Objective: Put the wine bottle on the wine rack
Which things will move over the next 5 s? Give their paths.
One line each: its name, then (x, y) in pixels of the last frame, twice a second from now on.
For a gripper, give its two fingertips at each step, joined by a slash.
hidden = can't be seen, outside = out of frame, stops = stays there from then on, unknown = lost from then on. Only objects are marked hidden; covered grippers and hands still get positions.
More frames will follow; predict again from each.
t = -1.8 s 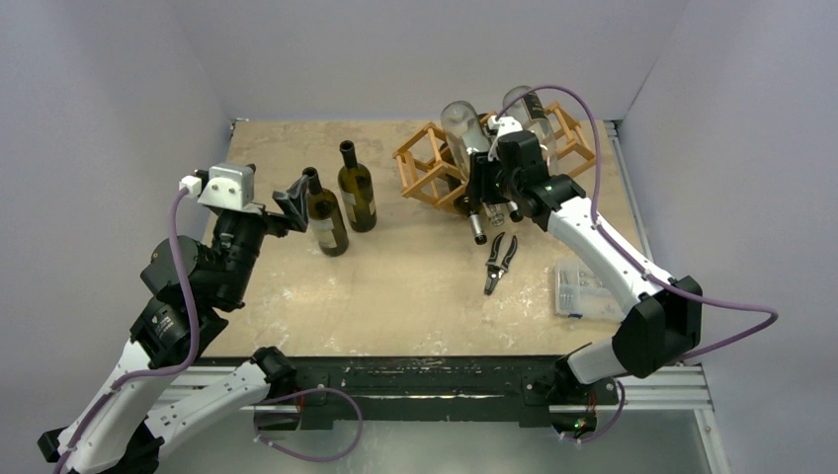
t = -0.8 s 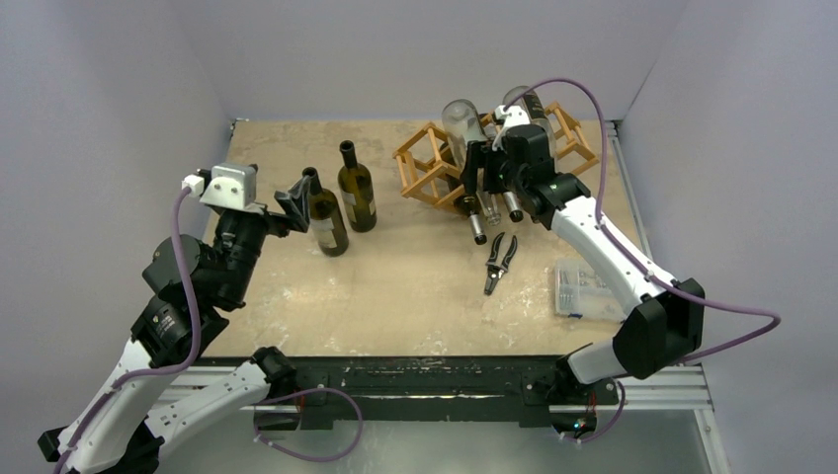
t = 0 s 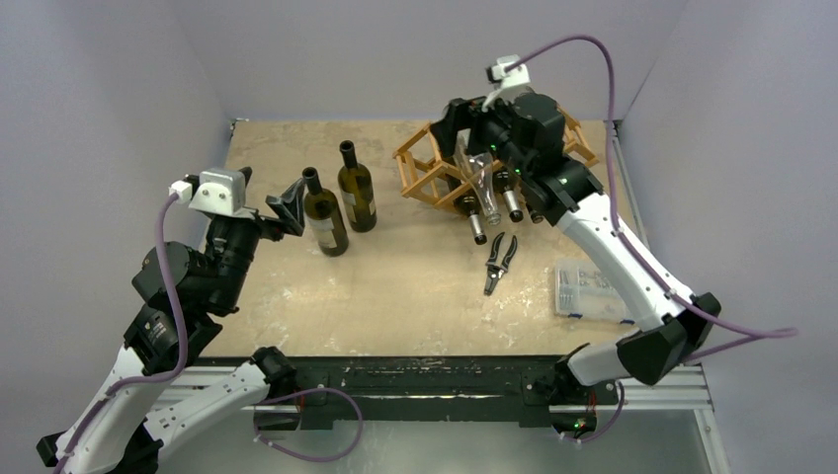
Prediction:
green wine bottle with cream label: (356, 191) (356, 191) (356, 191) (356, 191) (356, 191) (366, 192) (384, 207) (393, 223) (394, 234) (392, 241) (390, 240)
robot's right gripper: (432, 128)/(469, 118) (350, 131)/(383, 118) (331, 149)/(361, 137) (337, 151)/(359, 142) (341, 149)/(355, 142) (353, 153)/(364, 148) (387, 184)/(398, 177) (416, 237)/(425, 230) (433, 277)/(442, 270) (429, 302)/(438, 296) (413, 305)/(437, 290)

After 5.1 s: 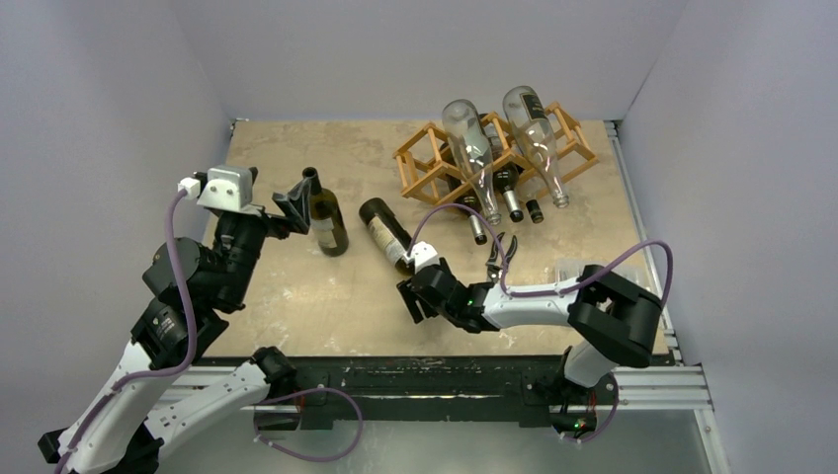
green wine bottle with cream label: (390, 240) (389, 237) (381, 235) (394, 238) (413, 241) (429, 245) (442, 244) (457, 240) (457, 227) stops
robot's right gripper: (411, 303)/(435, 288) (400, 289)/(420, 275) (402, 276)/(411, 270) (417, 281)/(427, 275) (434, 282)/(445, 276) (452, 291)/(462, 285) (464, 297)/(474, 292) (474, 287)/(486, 283) (474, 275)/(486, 272) (466, 273)/(477, 270) (466, 269)/(478, 266)

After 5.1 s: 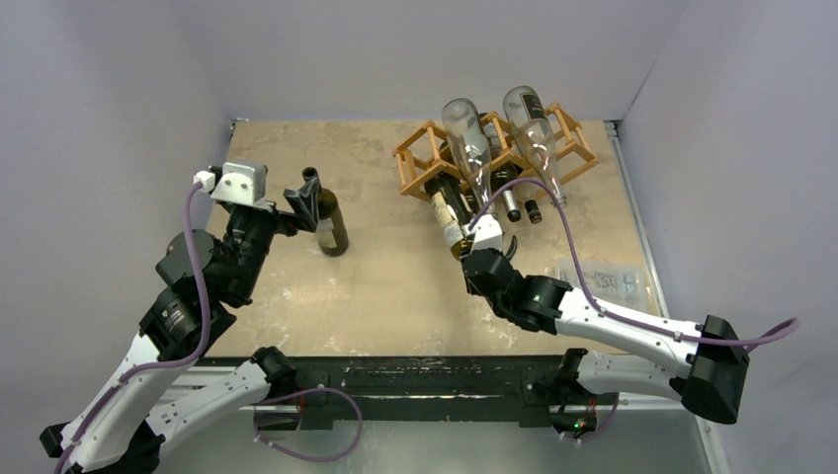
green wine bottle with cream label: (453, 221) (448, 214) (439, 195) (435, 181) (432, 173) stops
robot's left gripper: (267, 166)/(316, 176) (266, 166)/(314, 176) (262, 167)/(311, 177) (258, 167)/(307, 176) (257, 166)/(309, 176) (256, 166)/(310, 177) (253, 166)/(309, 177) (246, 168)/(303, 178) (237, 170)/(294, 179) (229, 173)/(286, 181) (229, 173)/(286, 182)
robot's right gripper: (468, 266)/(480, 262) (456, 257)/(468, 254) (446, 244)/(458, 241) (441, 224)/(453, 222) (438, 211)/(449, 209) (436, 210)/(447, 208) (428, 203)/(453, 200) (424, 180)/(454, 178) (355, 174)/(385, 162) (306, 190)/(335, 175) (293, 178)/(318, 168)

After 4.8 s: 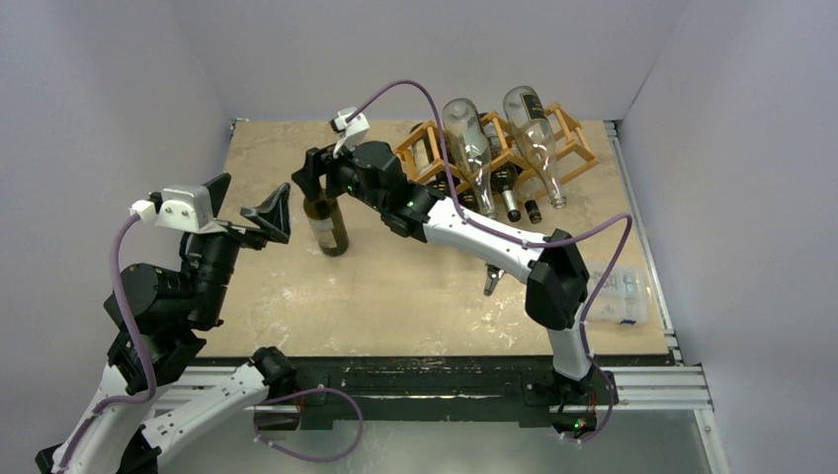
green wine bottle with cream label: (326, 216) (326, 216) (331, 218) (340, 222) (353, 231) (362, 241) (365, 248) (368, 248) (367, 246) stops
robot's left gripper: (229, 173)/(286, 182) (229, 173)/(286, 182) (230, 173)/(287, 182) (235, 172)/(292, 181) (243, 171)/(299, 181) (248, 170)/(303, 181) stops
robot's right gripper: (294, 177)/(321, 165) (295, 182)/(317, 172) (309, 185)/(322, 179) (345, 198)/(356, 191) (382, 231)/(392, 223) (413, 280)/(421, 272) (414, 299)/(422, 292) (410, 303)/(427, 290) (392, 293)/(412, 277) (390, 285)/(401, 275) (398, 281)/(407, 273)

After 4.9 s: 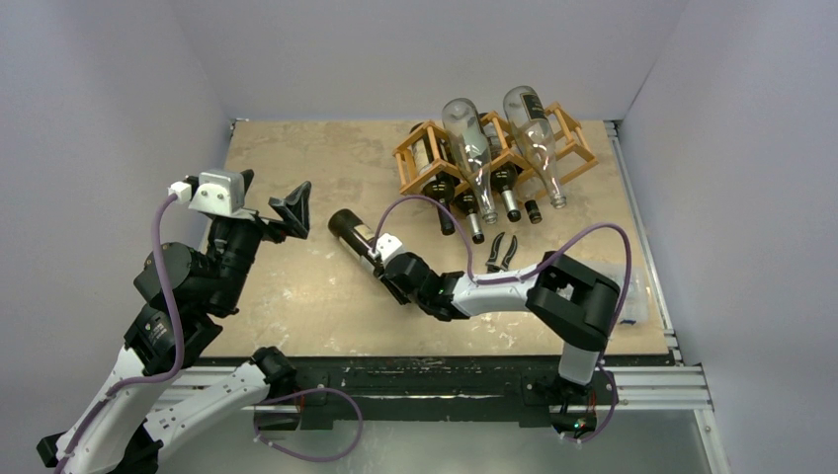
green wine bottle with cream label: (364, 245) (369, 212) (446, 157) (548, 127) (614, 140) (613, 180) (592, 197) (579, 195) (570, 187) (568, 174) (566, 164)
robot's left gripper: (253, 170)/(308, 181) (254, 169)/(309, 181) (254, 170)/(309, 181) (255, 171)/(309, 182) (261, 171)/(314, 183) (266, 172)/(317, 186) (266, 174)/(318, 189) (263, 176)/(314, 190) (266, 177)/(316, 192) (273, 177)/(322, 194) (276, 178)/(325, 195)
robot's right gripper: (393, 283)/(402, 275) (398, 261)/(407, 253) (445, 213)/(457, 207) (520, 186)/(535, 184) (607, 192)/(622, 195) (589, 236)/(603, 237) (578, 250)/(591, 252) (570, 247)/(583, 249) (561, 242)/(573, 242) (571, 229)/(583, 228) (570, 212)/(581, 211)

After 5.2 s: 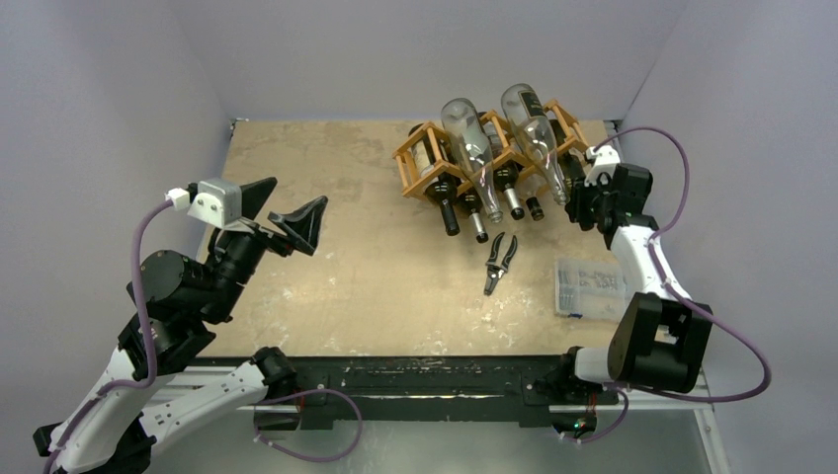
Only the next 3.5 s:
robot's left gripper: (277, 178)/(325, 195) (279, 178)/(327, 195) (281, 177)/(329, 195) (282, 177)/(330, 195) (284, 177)/(332, 194) (285, 177)/(332, 194) (264, 183)/(312, 197) (194, 208)/(240, 216)
robot's right gripper: (568, 207)/(579, 205) (566, 199)/(576, 198) (565, 197)/(575, 194) (565, 184)/(575, 181) (561, 179)/(574, 177) (579, 174)/(619, 173) (589, 167)/(632, 178) (614, 177)/(661, 190)

